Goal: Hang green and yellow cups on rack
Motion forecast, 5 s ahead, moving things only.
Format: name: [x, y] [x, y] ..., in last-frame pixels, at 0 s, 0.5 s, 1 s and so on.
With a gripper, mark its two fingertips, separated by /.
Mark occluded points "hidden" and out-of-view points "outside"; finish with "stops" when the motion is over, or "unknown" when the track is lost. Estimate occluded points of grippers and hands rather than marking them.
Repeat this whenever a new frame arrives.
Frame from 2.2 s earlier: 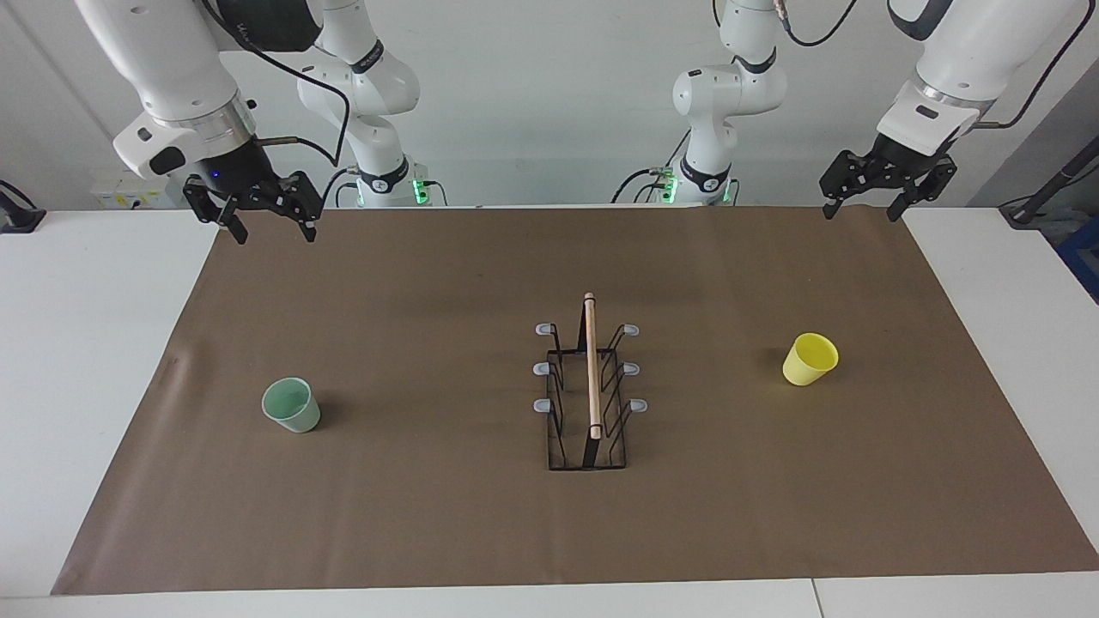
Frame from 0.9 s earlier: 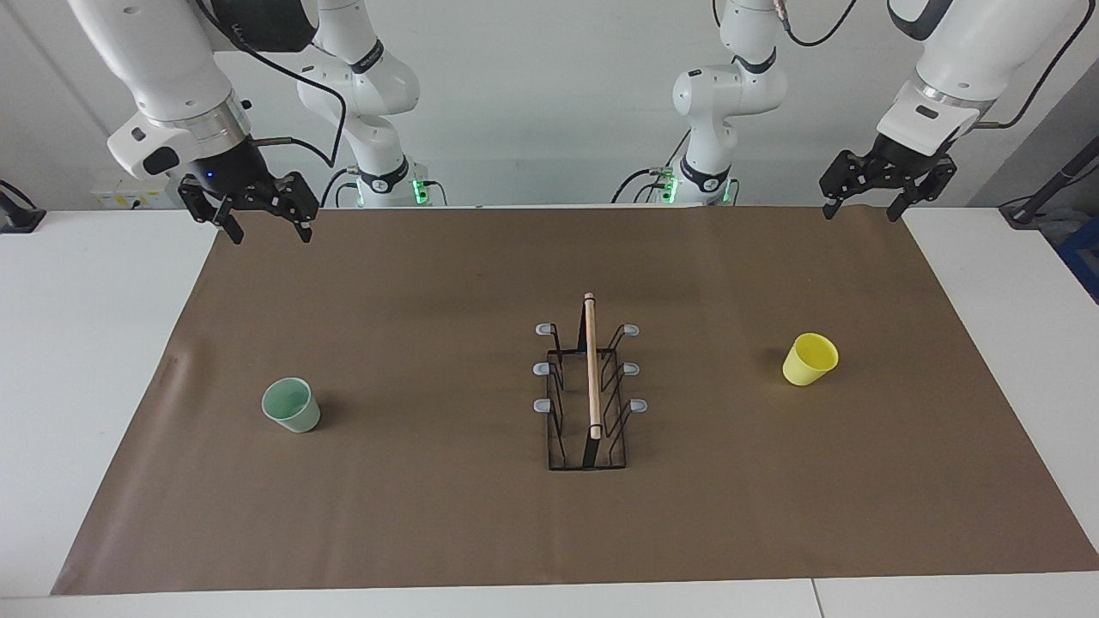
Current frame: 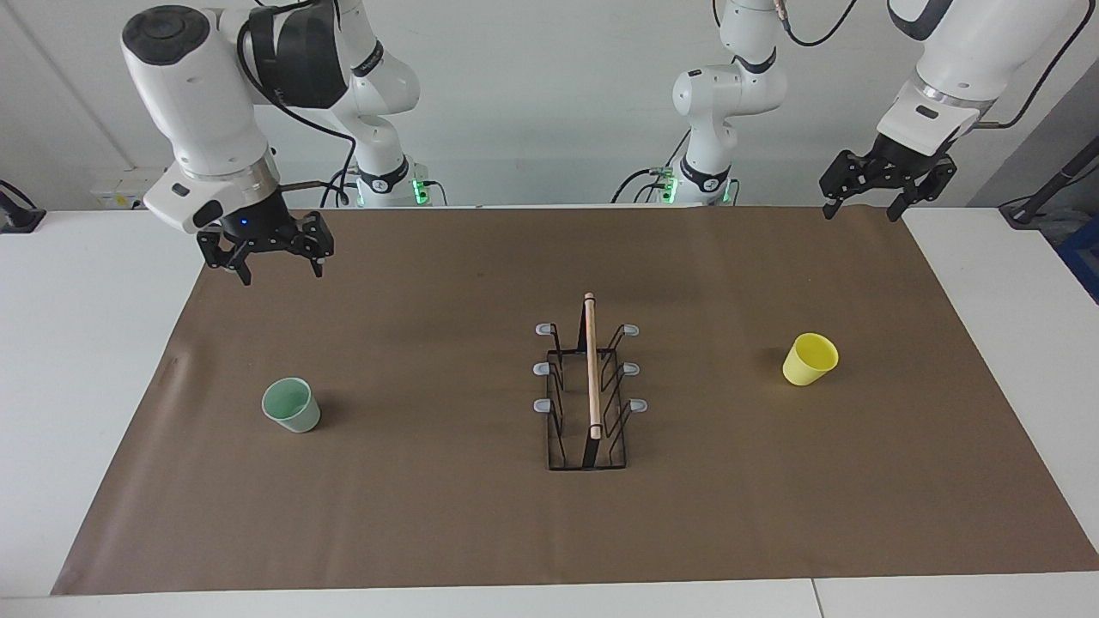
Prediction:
robot's left gripper: [831, 214]/[890, 216] [830, 214]/[890, 216] [821, 213]/[878, 214] [873, 267]/[924, 261] [923, 302]/[944, 279] [906, 318]/[886, 284] [880, 322]/[843, 292] [849, 333]/[809, 305] [843, 350]/[801, 325] [846, 359]/[802, 335] [850, 367]/[804, 343]
robot's right gripper: [250, 279]/[316, 272] [232, 313]/[298, 298] [245, 363]/[300, 339] [253, 399]/[292, 365] [298, 437]/[319, 398] [315, 457]/[329, 418] [314, 465]/[327, 425] [318, 451]/[336, 411] [317, 447]/[331, 405] [298, 442]/[307, 399] [297, 437]/[303, 394]

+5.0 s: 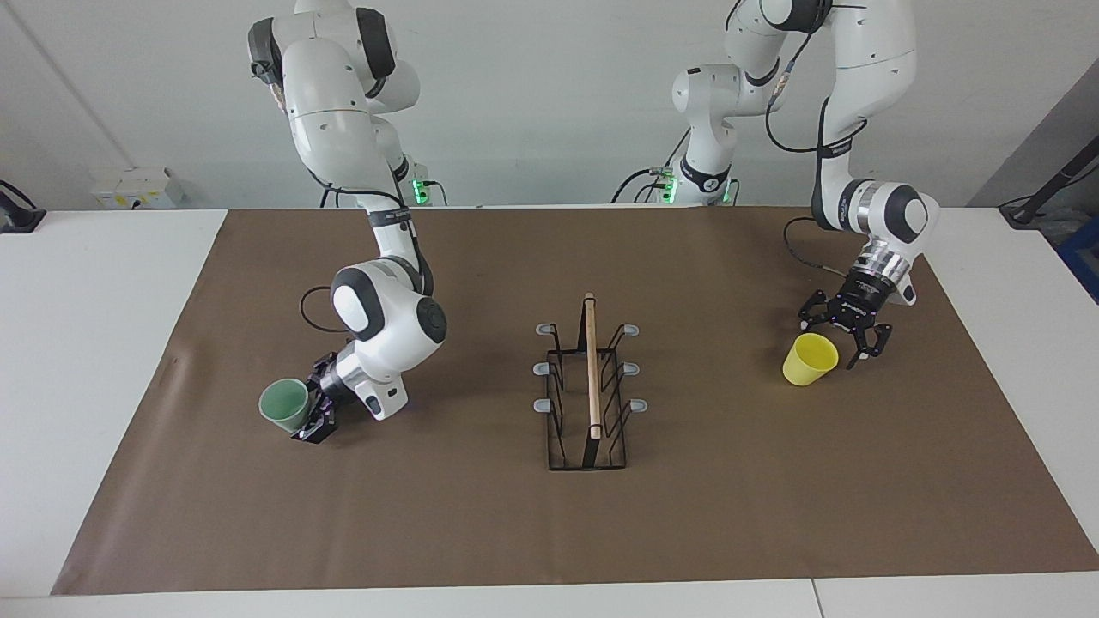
green cup: [288, 405] [285, 405] [275, 398] [279, 391] [311, 377] [370, 365] [435, 355] [491, 348] [520, 342] [561, 344] [559, 340]
yellow cup: [809, 359] [809, 359] [809, 359] [809, 361] [809, 362] [808, 362] [809, 362] [830, 365] [855, 362] [883, 363] [881, 367]
robot's left gripper: [849, 367]/[804, 343] [854, 364]/[809, 339] [850, 367]/[805, 342] [839, 379]/[794, 355] [830, 383]/[786, 359] [823, 385]/[779, 361] [819, 386]/[786, 370] [839, 391]/[808, 373] [881, 388]/[854, 370] [912, 386]/[886, 369] [900, 395]/[875, 376]
robot's right gripper: [297, 437]/[304, 394] [285, 434]/[291, 391] [278, 429]/[282, 400] [269, 427]/[277, 397] [319, 408]/[334, 380] [384, 390]/[409, 364] [425, 390]/[458, 363] [498, 379]/[536, 351] [539, 377]/[577, 353] [550, 379]/[587, 359] [547, 373]/[581, 355]

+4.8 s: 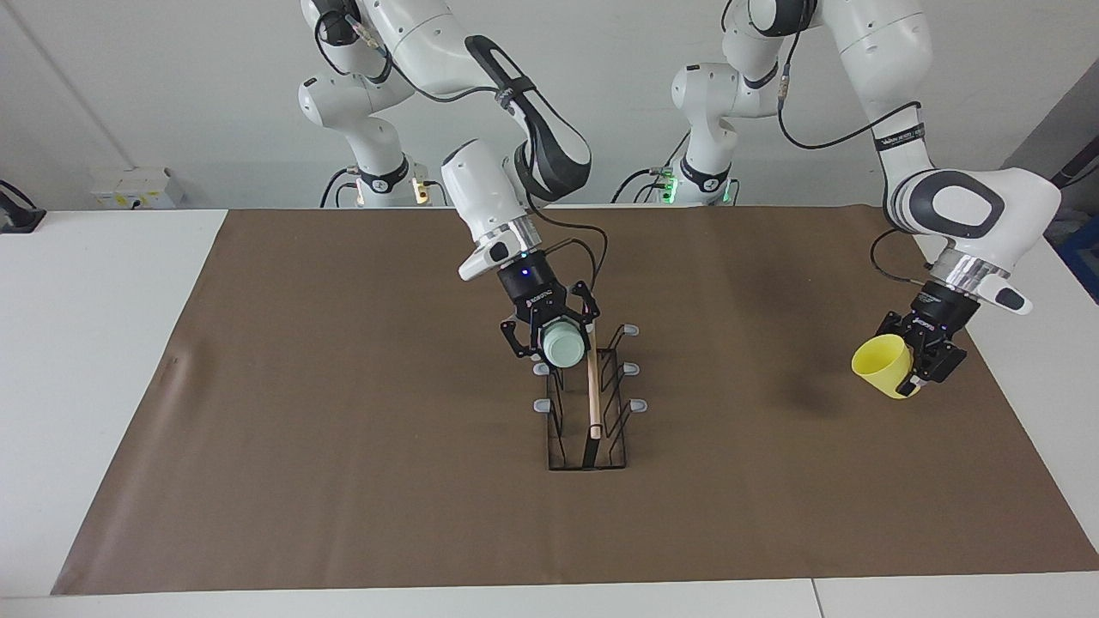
green cup: [561, 343] [555, 332] [548, 333] [540, 333] [538, 332] [548, 339] stops
yellow cup: [884, 366] [875, 370] [867, 374] [863, 376] [862, 376] [866, 376] [870, 375] [865, 362] [822, 342] [767, 309] [729, 318]
robot's left gripper: [904, 392]/[879, 374] [893, 398]/[868, 379] [886, 403]/[861, 383] [883, 404]/[859, 385] [882, 405]/[858, 385] [880, 404]/[862, 383] [883, 404]/[875, 381] [874, 390]/[875, 363] [834, 370]/[838, 338] [783, 333]/[787, 299] [743, 338]/[746, 307]
robot's right gripper: [556, 372]/[591, 353] [548, 360]/[582, 344] [542, 361]/[575, 346] [534, 363]/[567, 348] [534, 361]/[564, 347] [526, 358]/[571, 337] [531, 353]/[581, 325] [439, 385]/[487, 346] [372, 379]/[408, 334] [345, 320]/[383, 275] [321, 255]/[375, 223]

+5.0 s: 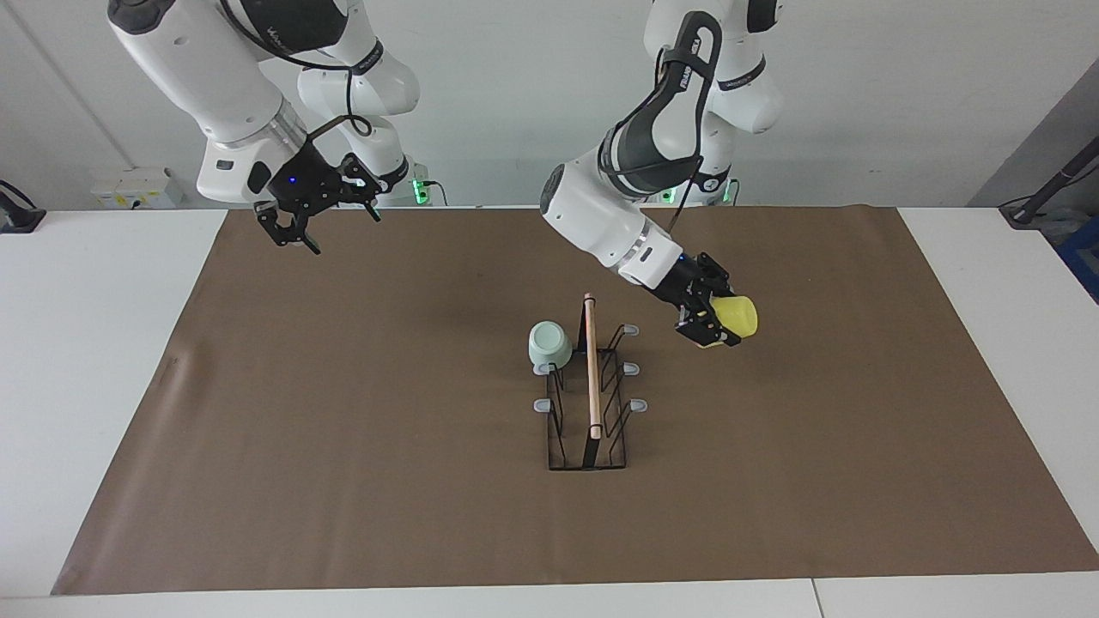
yellow cup: [726, 319] [691, 316] [665, 316] [661, 314] [654, 314] [642, 314] [639, 316] [628, 336] [623, 349] stops
robot's left gripper: [741, 340]/[744, 309] [705, 338]/[711, 309] [677, 337]/[686, 308] [670, 335]/[679, 307] [662, 336]/[672, 308] [650, 335]/[661, 309] [644, 337]/[656, 311] [633, 338]/[650, 302] [642, 346]/[659, 309] [696, 365]/[712, 325] [785, 385]/[800, 345]
robot's right gripper: [320, 250]/[375, 220] [304, 227]/[363, 205] [262, 232]/[325, 215] [239, 235]/[304, 227] stops

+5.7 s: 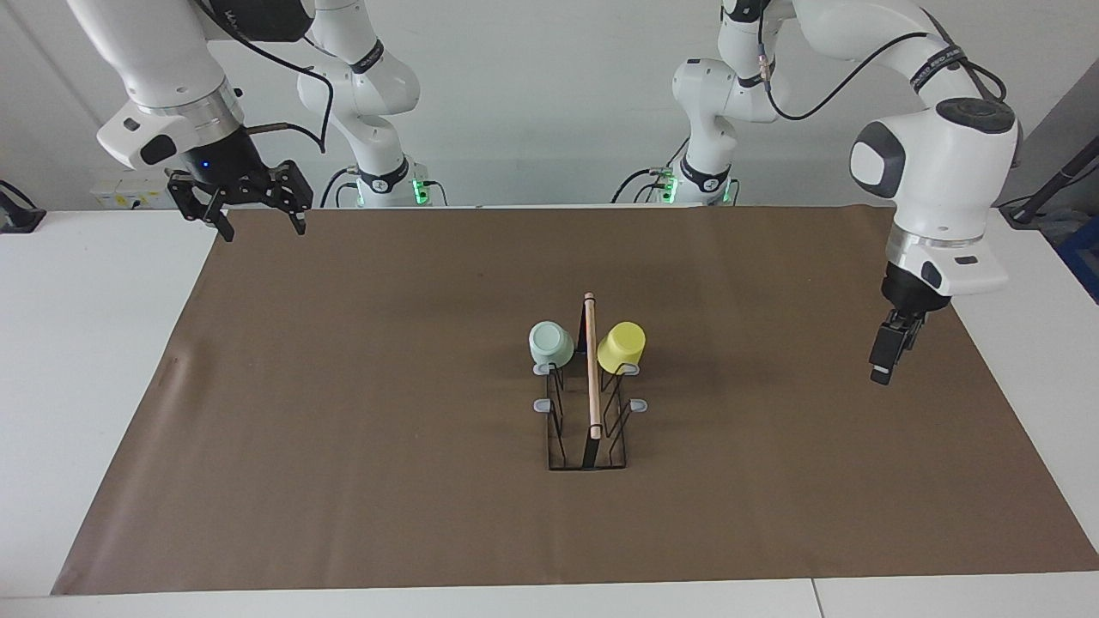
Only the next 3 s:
robot's left gripper: [882, 379]/[904, 347] [873, 322]/[914, 304] [817, 244]/[873, 241] [811, 237]/[867, 236] [814, 209]/[870, 208] stops

